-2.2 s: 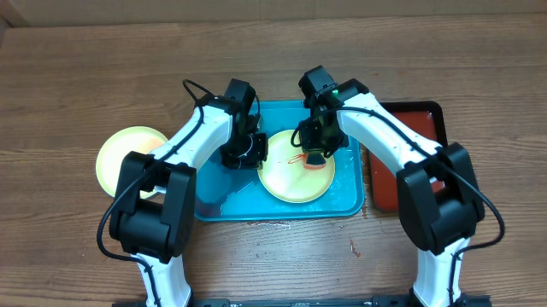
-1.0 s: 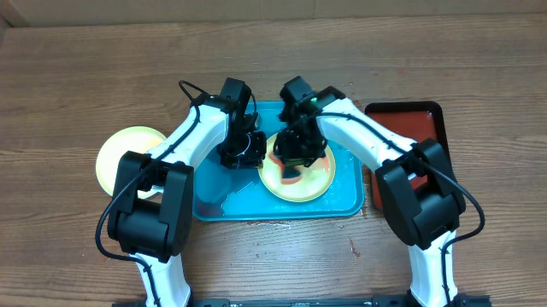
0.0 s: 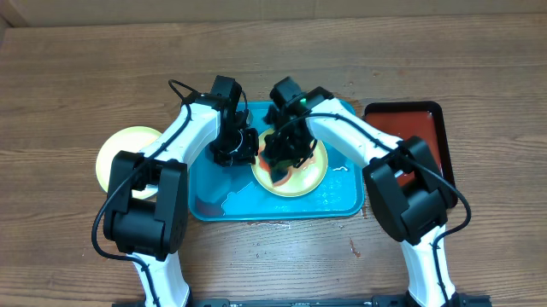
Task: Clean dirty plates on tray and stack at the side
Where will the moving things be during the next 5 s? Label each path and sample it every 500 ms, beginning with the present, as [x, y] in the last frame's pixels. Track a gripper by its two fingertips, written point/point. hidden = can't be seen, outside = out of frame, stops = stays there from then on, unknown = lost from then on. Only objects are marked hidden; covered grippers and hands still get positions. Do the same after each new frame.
yellow plate with red smear: [290, 161] [292, 160] [286, 157] [268, 140] [246, 136] [207, 138] [192, 134] [219, 111] [238, 107] [244, 103] [266, 146]
green and orange sponge: [276, 171] [302, 160] [358, 130] [394, 146] [407, 153] stops
robot's left gripper: [253, 162]/[254, 162] [255, 161]/[255, 161] [249, 161]/[249, 161] [226, 138]/[226, 138] [207, 138]/[207, 138] [157, 150]/[157, 150] [151, 141]/[152, 141] [190, 119]/[190, 119] [213, 110]/[213, 110] [223, 107]/[223, 107] [229, 137]/[230, 137]
robot's right gripper: [275, 168]/[275, 168] [293, 158]/[293, 158] [380, 125]/[381, 125] [413, 137]/[413, 137] [403, 149]/[418, 152] [389, 100]/[425, 109] [384, 99]/[423, 109] [384, 99]/[423, 109] stops

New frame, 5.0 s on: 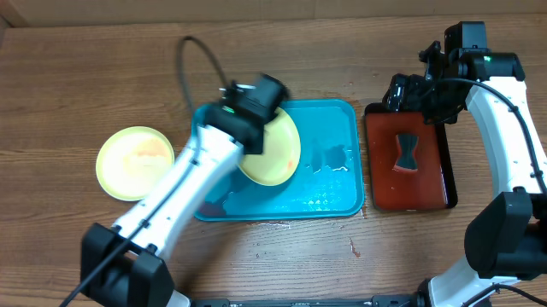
yellow plate with red smear: [266, 146] [173, 133] [112, 154] [119, 158] [126, 162] [134, 163] stops
robot's left gripper: [229, 137]/[230, 137] [117, 147]/[117, 146] [90, 181]/[90, 181] [118, 173]/[118, 173] [104, 188]/[104, 188] [102, 193]/[116, 173] [95, 129]/[125, 107] [107, 104]/[145, 86] stops
robot's right gripper: [384, 103]/[423, 113] [384, 106]/[423, 116] [384, 106]/[423, 117] [384, 107]/[423, 118] [384, 108]/[423, 118] [384, 108]/[423, 118] [385, 108]/[424, 119] [425, 112]/[478, 120] [434, 117]/[490, 124] [424, 127]/[479, 121] [402, 164]/[449, 156]

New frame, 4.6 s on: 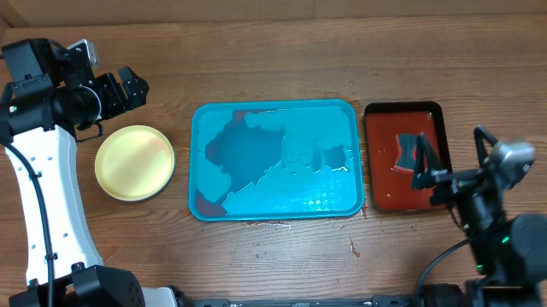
robot's left gripper: [107, 104]/[145, 86] [107, 104]/[145, 86] [107, 104]/[145, 86] [107, 104]/[145, 86] [107, 104]/[145, 86] [108, 119]/[151, 103] [104, 142]/[157, 134] [121, 173]/[173, 173] [132, 180]/[180, 182] stops
robot's right gripper: [419, 136]/[472, 130] [401, 167]/[448, 159] [397, 171]/[441, 166] stops

